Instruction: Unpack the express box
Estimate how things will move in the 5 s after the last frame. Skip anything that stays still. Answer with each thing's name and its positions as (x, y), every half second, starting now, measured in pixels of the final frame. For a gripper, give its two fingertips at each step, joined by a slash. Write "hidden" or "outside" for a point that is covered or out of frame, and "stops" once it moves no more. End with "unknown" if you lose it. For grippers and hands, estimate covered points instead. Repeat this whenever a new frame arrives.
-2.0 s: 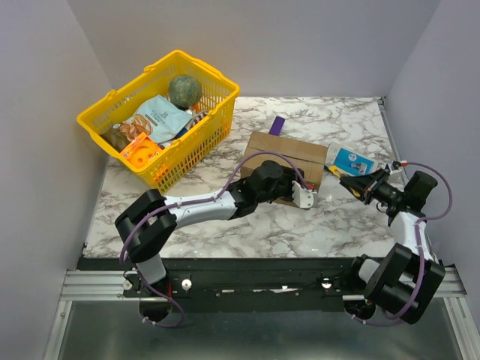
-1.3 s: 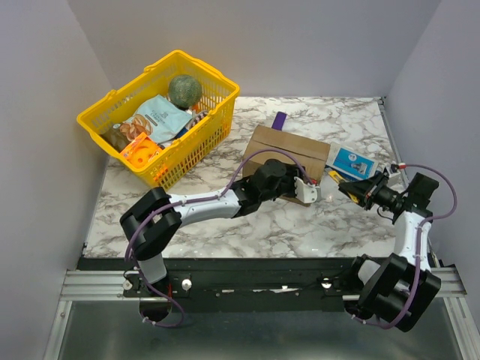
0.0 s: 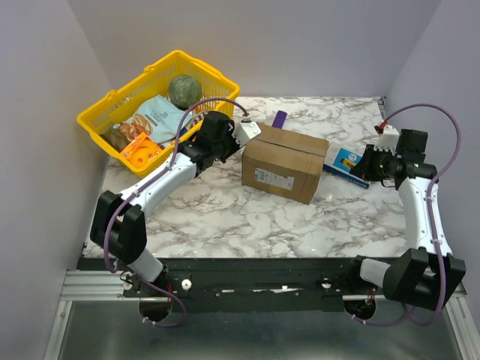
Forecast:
brown cardboard box: (284, 163) (282, 164) (281, 170) (281, 170) (279, 169) (282, 161) (280, 161) (279, 160) (279, 160) (279, 170) (278, 179)
yellow utility knife: (359, 166) (336, 146) (321, 122) (345, 155) (329, 169) (317, 134) (328, 131) (335, 144) (335, 181) (334, 171) (333, 162)
robot's left gripper: (232, 146)/(232, 146) (242, 163)/(242, 164) (257, 178)/(258, 183) (241, 138)/(241, 138) (242, 157)/(242, 157) (268, 198)/(268, 199) (297, 186)/(296, 191) (243, 127)/(245, 131) (258, 97)/(260, 101) (253, 118)/(254, 120) (237, 163)/(237, 165)
robot's right gripper: (352, 171)/(354, 171) (327, 151)/(329, 151) (316, 126)/(318, 125) (341, 159)/(343, 158) (324, 173)/(325, 173) (305, 139)/(306, 138) (302, 135)/(303, 135) (328, 145)/(330, 144) (334, 185)/(335, 184) (326, 188)/(327, 187) (328, 167)/(329, 166)

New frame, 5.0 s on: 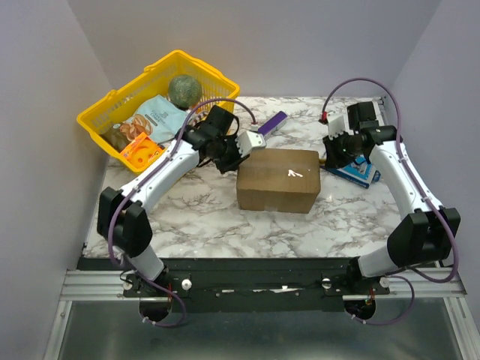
yellow utility knife: (333, 161) (346, 138) (314, 156) (317, 159) (318, 158) (320, 149) (322, 143) (324, 141) (328, 142) (342, 143) (350, 148)
robot's left gripper: (237, 167)/(238, 169) (254, 146)/(256, 159) (303, 142)/(302, 158) (306, 149)/(305, 161) (304, 160)/(304, 160) (303, 158)/(303, 158) (310, 154)/(310, 154) (312, 153)/(312, 153) (312, 154)/(312, 154) (300, 144)/(303, 157) (305, 181)/(301, 199)
robot's right gripper: (328, 165)/(329, 164) (345, 139)/(347, 138) (317, 159)/(318, 156) (315, 162)/(315, 159) (313, 161)/(314, 158) (315, 152)/(319, 136) (315, 155)/(319, 142) (315, 151)/(319, 138) (316, 148)/(317, 144) (339, 137)/(341, 136) (348, 146)/(350, 147)

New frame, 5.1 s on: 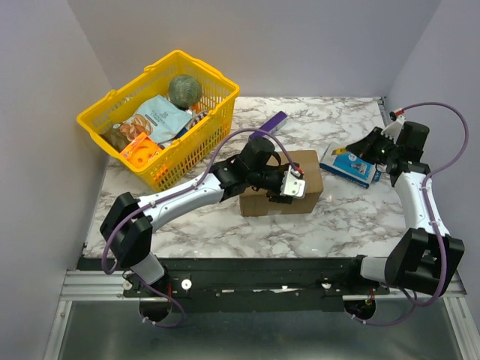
brown cardboard box: (280, 183) (274, 174) (271, 168) stops
yellow utility knife: (350, 149) (345, 149) (339, 156) (336, 163) (337, 159) (337, 158) (336, 158) (335, 159) stops
robot's left gripper: (303, 182)/(299, 200) (268, 170)/(267, 187) (288, 171)/(286, 188) (294, 172)/(292, 187) stops
robot's right gripper: (349, 147)/(350, 148) (346, 150)/(348, 150) (341, 159)/(341, 160) (339, 160)/(339, 161) (340, 159)/(340, 160) (341, 156)/(340, 157) (340, 157)/(339, 158) (339, 157)/(339, 159) (337, 157)/(337, 159) (336, 158)/(336, 160) (332, 157)/(332, 158)

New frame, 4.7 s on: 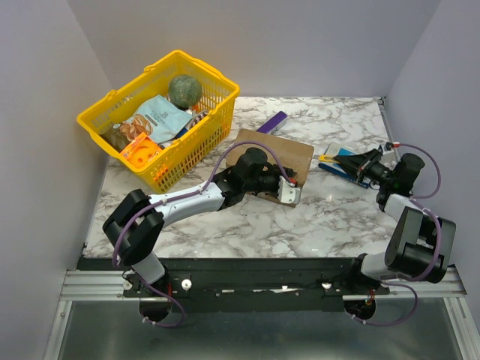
brown cardboard box: (270, 167) (268, 166) (267, 165) (267, 163) (266, 163) (264, 163) (260, 161) stops
yellow utility knife: (333, 160) (330, 158) (330, 157) (329, 156) (328, 157) (325, 161) (322, 167) (324, 168) (326, 160) (327, 150) (324, 154)
robot's left gripper: (297, 174)/(295, 187) (296, 173)/(295, 185) (299, 166)/(299, 178) (298, 166)/(298, 178) (296, 166)/(297, 178) (295, 163)/(296, 175) (292, 160)/(293, 171) stops
robot's right gripper: (336, 158)/(335, 160) (332, 157)/(332, 158) (331, 160)/(331, 161) (331, 157)/(331, 158) (328, 155)/(327, 157) (322, 163)/(322, 164) (321, 168)/(320, 169) (320, 172)/(320, 173) (329, 155)/(329, 156) (324, 150)/(324, 151) (319, 152)/(319, 153)

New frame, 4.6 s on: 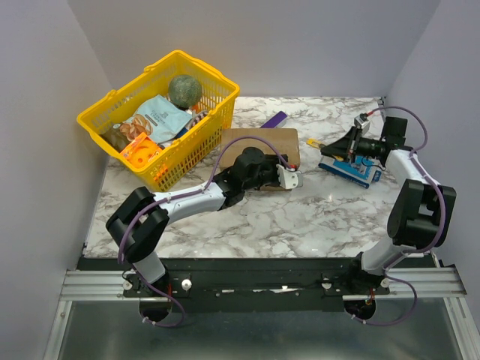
brown cardboard box: (259, 159) (259, 159) (259, 158) (259, 158) (259, 158) (259, 158) (259, 158) (259, 158) (278, 182) (282, 191) (283, 193)
yellow utility knife: (325, 149) (324, 156) (322, 162) (322, 171) (328, 192) (334, 214) (336, 220) stops
robot's left gripper: (288, 158)/(290, 172) (288, 158)/(290, 172) (288, 158)/(290, 171) (287, 156)/(289, 170) (271, 142)/(277, 158) (244, 117)/(252, 129) (231, 156)/(231, 156) (212, 163)/(212, 163) (234, 146)/(236, 148) (239, 140)/(242, 144) (263, 180)/(263, 181)
robot's right gripper: (322, 151)/(322, 152) (319, 152)/(319, 153) (318, 159)/(318, 160) (324, 170)/(325, 171) (352, 172)/(356, 171) (338, 193)/(356, 172) (318, 120)/(322, 118) (290, 110)/(293, 108) (297, 159)/(299, 157) (312, 141)/(327, 134) (284, 177)/(303, 165)

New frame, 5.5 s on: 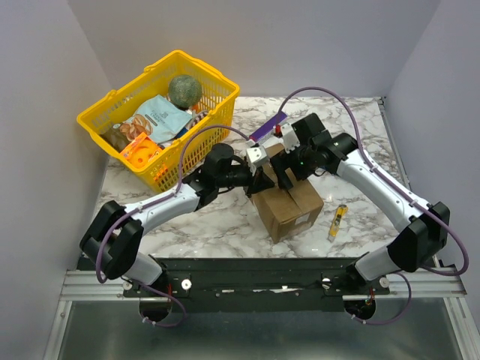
brown cardboard box: (286, 193) (286, 190) (287, 186) (286, 187) (284, 190) (280, 193) (279, 188) (283, 180) (283, 173) (285, 172) (280, 172)
robot's left gripper: (274, 184)/(274, 184) (274, 178)/(274, 178) (275, 176)/(275, 176) (274, 175)/(274, 175) (271, 175)/(272, 180) (292, 143)/(289, 161) (291, 159)/(283, 178) (287, 171)/(283, 186) (284, 166)/(282, 173) (264, 189)/(264, 189) (255, 195)/(255, 195)
robot's right gripper: (279, 185)/(299, 171) (285, 170)/(302, 151) (309, 145)/(329, 128) (312, 146)/(317, 142) (308, 152)/(308, 152) (304, 156)/(304, 156) (304, 147)/(304, 147) (303, 138)/(303, 138) (302, 131)/(302, 131) (303, 132)/(303, 132) (302, 137)/(302, 137)

